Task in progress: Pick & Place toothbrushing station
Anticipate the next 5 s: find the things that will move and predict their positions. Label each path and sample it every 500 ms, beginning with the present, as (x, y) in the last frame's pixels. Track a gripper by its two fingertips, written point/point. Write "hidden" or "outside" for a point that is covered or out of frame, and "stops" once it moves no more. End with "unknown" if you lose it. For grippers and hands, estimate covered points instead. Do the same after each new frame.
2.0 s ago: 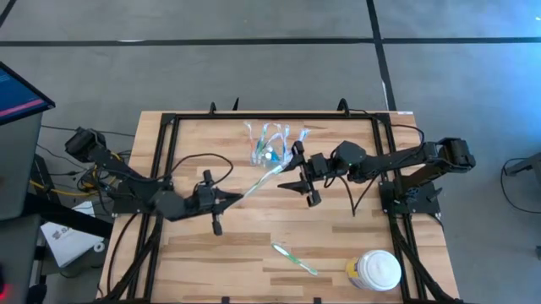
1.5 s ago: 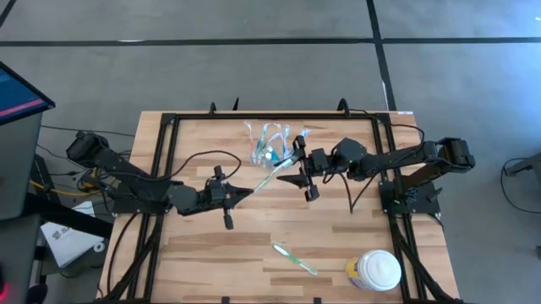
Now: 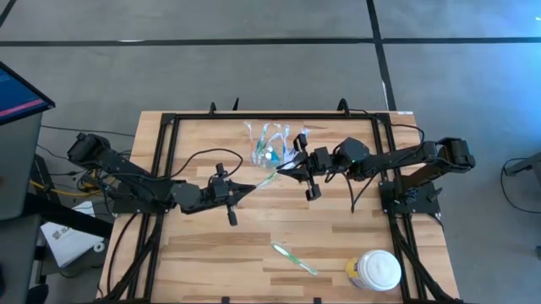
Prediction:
green and white toothbrush: (275, 174) (275, 168) (276, 161) (281, 154) (290, 149) (296, 147) (295, 147) (291, 148) stops
robot's right gripper: (277, 170)/(277, 170) (275, 168)/(275, 168) (274, 159)/(274, 159) (275, 148)/(276, 148) (289, 139)/(289, 138) (295, 136)/(295, 135) (290, 139)/(290, 139) (286, 143)/(286, 143) stops

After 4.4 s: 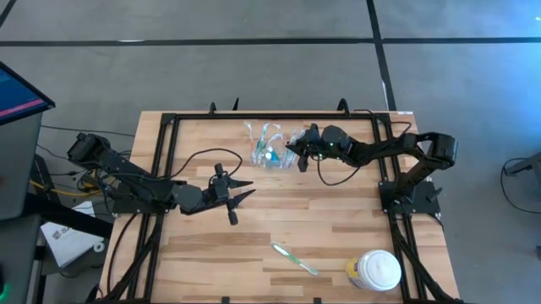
robot's left gripper: (253, 182)/(255, 189) (253, 183)/(255, 189) (253, 183)/(255, 189) (253, 183)/(255, 189) (253, 182)/(255, 189) (253, 183)/(255, 189) (255, 189)/(257, 195) (255, 201)/(255, 207) (262, 217)/(262, 223) (274, 233)/(273, 239) (278, 244)/(276, 250)
robot's right gripper: (286, 145)/(286, 143) (285, 146)/(286, 143) (285, 146)/(286, 144) (285, 147)/(288, 139) (289, 142)/(292, 133) (294, 138)/(297, 129) (293, 151)/(295, 141) (292, 175)/(291, 165) (292, 188)/(291, 178) stops

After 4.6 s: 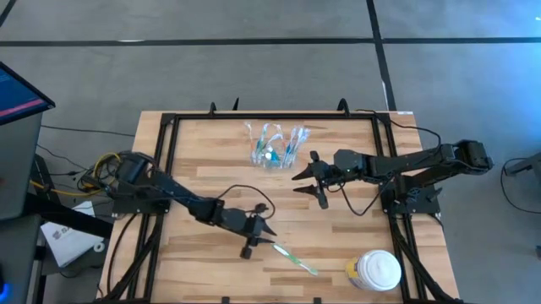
green and white toothbrush: (294, 259) (294, 259) (294, 259) (294, 259) (294, 259) (296, 259) (292, 253) (287, 245) (282, 236) (275, 222) (274, 198)
robot's left gripper: (276, 236)/(274, 242) (278, 244)/(276, 250) (278, 244)/(276, 250) (280, 243)/(276, 252) (283, 245)/(279, 254) (279, 246)/(277, 251) (278, 245)/(277, 246) (279, 245)/(279, 245) (267, 233)/(267, 234) (259, 222)/(258, 223) (262, 202)/(262, 203)

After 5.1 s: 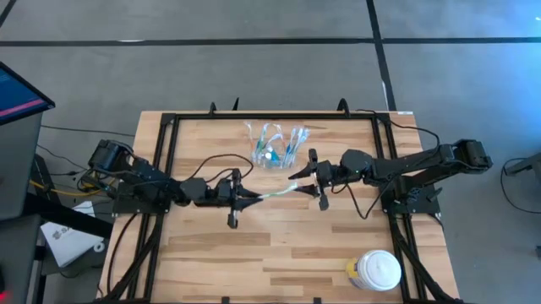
green and white toothbrush: (275, 193) (278, 185) (281, 181) (286, 182) (288, 180) (288, 179) (288, 181) (288, 182) (288, 182) (288, 179) (291, 160)
robot's left gripper: (263, 198)/(263, 199) (265, 191)/(265, 192) (266, 186)/(266, 187) (271, 186)/(272, 187) (276, 184)/(276, 185) (275, 184)/(276, 185) (275, 184)/(276, 185) (275, 184)/(276, 187) (274, 177)/(275, 185) (262, 172)/(263, 182) (260, 173)/(261, 183)
robot's right gripper: (290, 188)/(288, 179) (290, 185)/(288, 175) (290, 184)/(289, 174) (291, 184)/(289, 174) (290, 184)/(289, 174) (290, 183)/(289, 174) (291, 185)/(290, 181) (291, 183)/(291, 182) (290, 183)/(290, 183) (289, 179)/(289, 179) (289, 159)/(289, 158)

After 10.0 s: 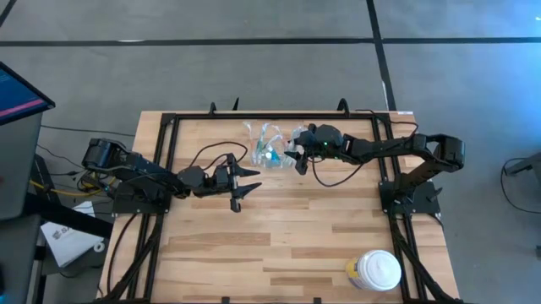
robot's left gripper: (261, 174)/(262, 183) (261, 174)/(262, 183) (261, 174)/(262, 183) (261, 174)/(262, 184) (261, 175)/(262, 184) (261, 175)/(262, 184) (261, 174)/(262, 183) (253, 166)/(254, 176) (235, 157)/(238, 165) (232, 161)/(234, 170) (227, 162)/(230, 171)
robot's right gripper: (284, 152)/(288, 142) (284, 151)/(287, 142) (283, 150)/(285, 142) (280, 148)/(283, 139) (280, 146)/(282, 137) (288, 144)/(290, 135) (300, 159)/(301, 151) (301, 171)/(302, 163) (301, 166)/(301, 157) (322, 162)/(322, 153) (340, 158)/(341, 150)

